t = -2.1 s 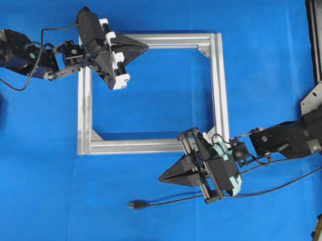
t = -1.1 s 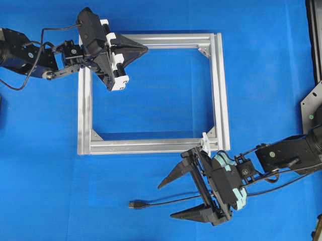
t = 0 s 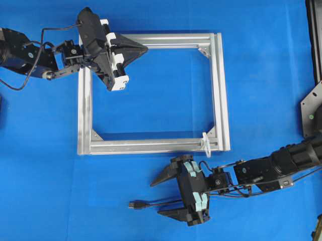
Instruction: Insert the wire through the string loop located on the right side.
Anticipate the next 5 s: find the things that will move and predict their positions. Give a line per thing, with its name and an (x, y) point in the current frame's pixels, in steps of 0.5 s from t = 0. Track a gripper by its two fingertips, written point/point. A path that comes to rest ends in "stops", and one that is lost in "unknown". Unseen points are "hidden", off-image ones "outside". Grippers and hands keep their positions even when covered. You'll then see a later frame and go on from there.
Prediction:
black wire with USB plug: (225, 196) (225, 196) (225, 196) (225, 198) (224, 205) (224, 205) (224, 205) (226, 203) (237, 194) (252, 180) (259, 170)
robot's right gripper: (158, 217)/(152, 185) (158, 211)/(155, 198) (158, 206)/(158, 205) (158, 209)/(158, 208) (159, 214)/(158, 213) (159, 214)/(158, 213) (159, 214)/(159, 213) (159, 214)/(159, 213) (180, 202)/(180, 201) (221, 184)/(221, 184) (240, 173)/(240, 172)

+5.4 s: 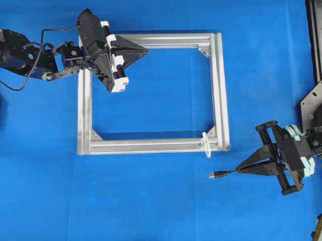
black wire with USB plug: (266, 162) (266, 156) (267, 143) (267, 142) (267, 142) (267, 142) (267, 142) (267, 142) (260, 143) (253, 145) (251, 146)
robot's right gripper: (241, 172)/(241, 171) (241, 162)/(241, 161) (243, 148)/(243, 147) (243, 148)/(243, 147) (243, 146)/(242, 145) (243, 146)/(242, 145) (242, 146)/(242, 145) (242, 146)/(242, 145) (236, 144)/(236, 143) (215, 147)/(215, 146) (210, 147)/(210, 146)

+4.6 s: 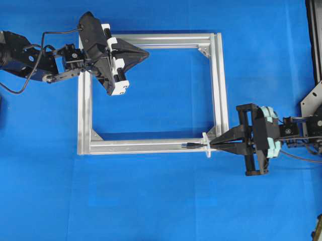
robot's left gripper: (149, 53)/(150, 55) (150, 56)/(150, 58) (153, 99)/(154, 101) (147, 147)/(147, 150) (151, 154)/(151, 156) (186, 152)/(186, 154) (194, 146)/(193, 153) (197, 132)/(193, 168) (197, 135)/(195, 169) stops

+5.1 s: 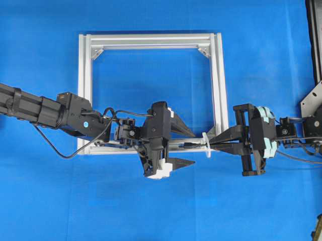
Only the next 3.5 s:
black wire with USB plug: (251, 146) (251, 146) (251, 146) (248, 147) (239, 149) (215, 150) (212, 149) (208, 148)
robot's left gripper: (197, 135)/(195, 168) (196, 146)/(195, 156) (196, 144)/(196, 152) (196, 145)/(196, 150) (170, 146)/(169, 151) (108, 138)/(107, 144) (85, 136)/(84, 141) (88, 125)/(81, 154)
robot's right gripper: (209, 147)/(209, 146) (209, 146)/(209, 146) (210, 148)/(210, 146) (212, 159)/(210, 128) stops

